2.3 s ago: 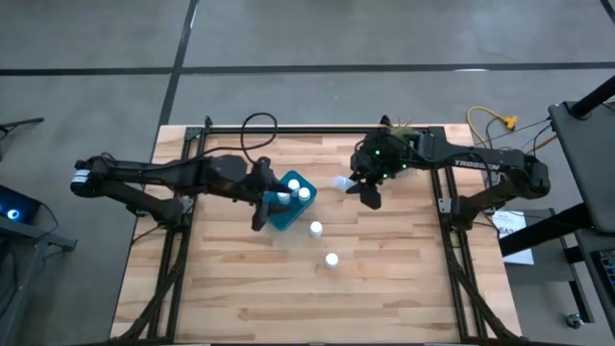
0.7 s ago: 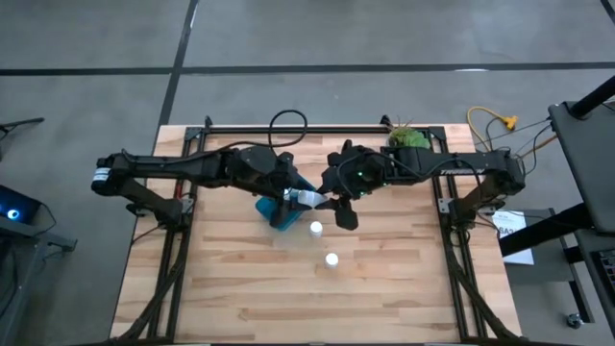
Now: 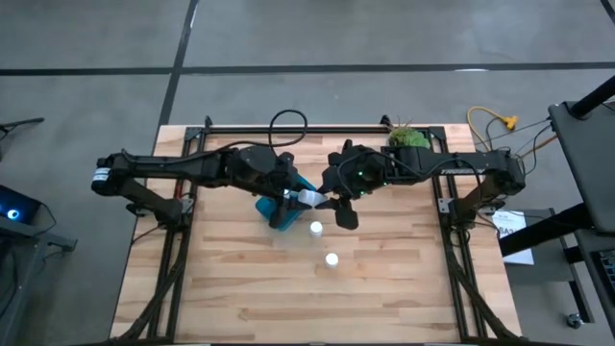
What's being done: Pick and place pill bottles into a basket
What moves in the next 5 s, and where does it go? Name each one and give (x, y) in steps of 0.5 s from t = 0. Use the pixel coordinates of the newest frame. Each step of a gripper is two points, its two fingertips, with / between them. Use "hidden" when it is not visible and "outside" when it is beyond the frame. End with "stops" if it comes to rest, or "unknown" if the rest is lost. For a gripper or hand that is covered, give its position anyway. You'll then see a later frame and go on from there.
white pill bottle: (311, 198) (307, 198) (288, 198) (284, 198) (284, 200) (288, 202) (291, 203) stops
robot's left gripper: (312, 192)/(311, 204) (309, 193)/(308, 204) (287, 192)/(287, 203) (281, 191)/(282, 201) (283, 195)/(283, 204) (288, 196)/(288, 205) (290, 198)/(290, 207) (292, 196)/(291, 205) (293, 197)/(292, 207) (293, 196)/(292, 209) (296, 189)/(296, 204)
robot's right gripper: (316, 206)/(315, 197) (316, 209)/(315, 194) (324, 201)/(324, 184) (324, 191)/(326, 177) (322, 185)/(326, 171) (325, 179)/(329, 165) stops

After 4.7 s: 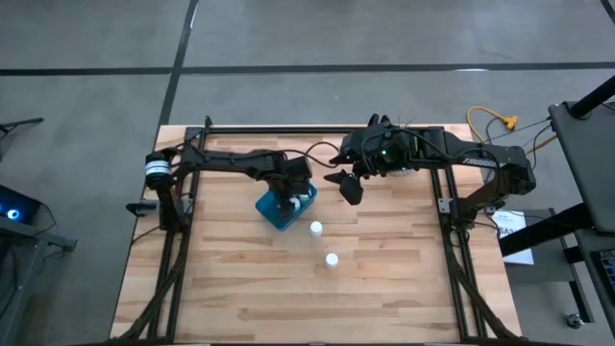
robot's left gripper: (293, 195)/(293, 209) (300, 184)/(300, 199) (307, 200)/(305, 217) (313, 209)/(311, 225) (315, 212)/(313, 228) (318, 217)/(315, 232) (320, 219)/(317, 234) (319, 217)/(317, 232) (318, 219)/(316, 234) (319, 222)/(317, 231) (317, 219)/(315, 227)
robot's right gripper: (325, 177)/(330, 163) (328, 171)/(332, 157) (340, 161)/(344, 146) (346, 156)/(351, 142) (363, 139)/(371, 127) stops

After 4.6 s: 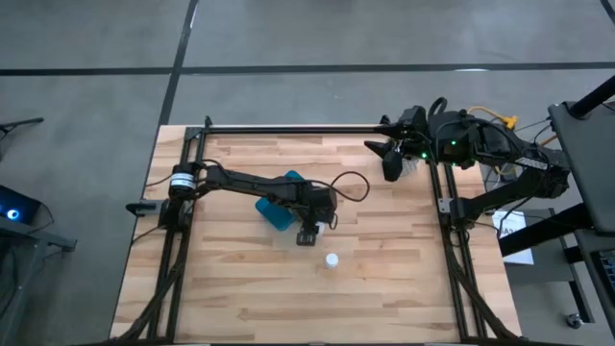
white pill bottle: (318, 229) hidden hidden hidden (288, 208) (277, 207) (274, 206) stops
robot's left gripper: (319, 222)/(318, 230) (316, 217)/(314, 226) (310, 212)/(310, 222) (301, 204)/(302, 213) (286, 200)/(287, 210) (275, 198)/(277, 206) stops
robot's right gripper: (365, 142)/(373, 130) (365, 143)/(373, 131) (365, 144)/(373, 131) (366, 144)/(373, 131) (360, 146)/(367, 134) (360, 146)/(366, 134) (359, 147)/(366, 135) (355, 149)/(361, 137) stops

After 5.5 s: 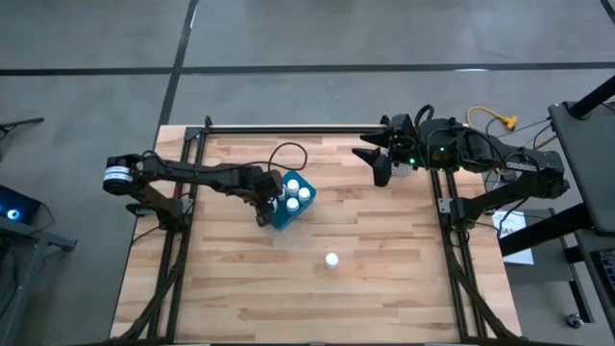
robot's left gripper: (270, 196)/(273, 206) (268, 193)/(272, 206) (276, 184)/(281, 199) (290, 176)/(295, 192) (307, 206)/(309, 225) (322, 218)/(322, 237) (329, 233)/(329, 252) (329, 240)/(327, 259) (333, 248)/(331, 267) (334, 251)/(332, 270) (334, 253)/(332, 271)
robot's right gripper: (353, 149)/(360, 138) (353, 149)/(360, 138) (352, 154)/(358, 142) (351, 180)/(351, 166) (355, 184)/(355, 169) (364, 165)/(367, 152) stops

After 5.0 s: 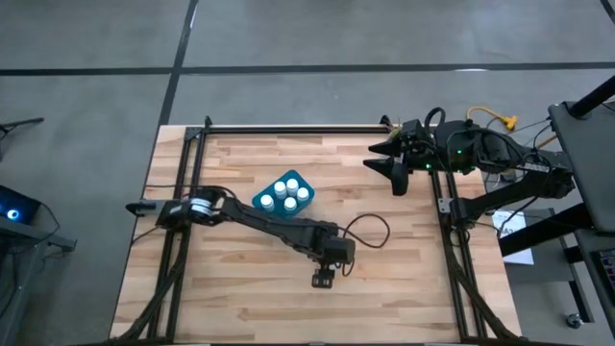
white pill bottle: (332, 260) hidden hidden hidden hidden hidden hidden hidden (283, 205) (282, 208) (280, 211)
robot's left gripper: (334, 253)/(332, 271) (337, 253)/(336, 266) (330, 254)/(329, 264) (322, 240)/(322, 250) (299, 223)/(298, 234) (288, 208)/(288, 218) (279, 207)/(278, 217) (283, 203)/(283, 213) (286, 196)/(285, 205) (283, 200)/(283, 209) (280, 203)/(281, 211)

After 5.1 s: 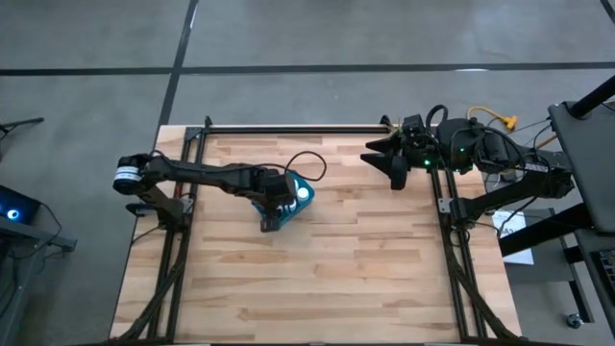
robot's left gripper: (281, 203)/(281, 211) (283, 203)/(284, 212) (281, 207)/(281, 215) (281, 208)/(282, 216) (282, 208)/(283, 218) (283, 204)/(284, 214) (282, 193)/(282, 204) (256, 178)/(252, 190) (229, 172)/(229, 173) (208, 167)/(208, 167) (195, 167)/(195, 167)
robot's right gripper: (361, 156)/(365, 146) (361, 156)/(365, 146) (361, 156)/(365, 146) (361, 156)/(365, 146) (361, 156)/(365, 146) (362, 155)/(366, 146) (361, 159)/(363, 148) (376, 170)/(371, 154) (423, 151)/(419, 143) (461, 137)/(461, 137) (478, 144)/(478, 144)

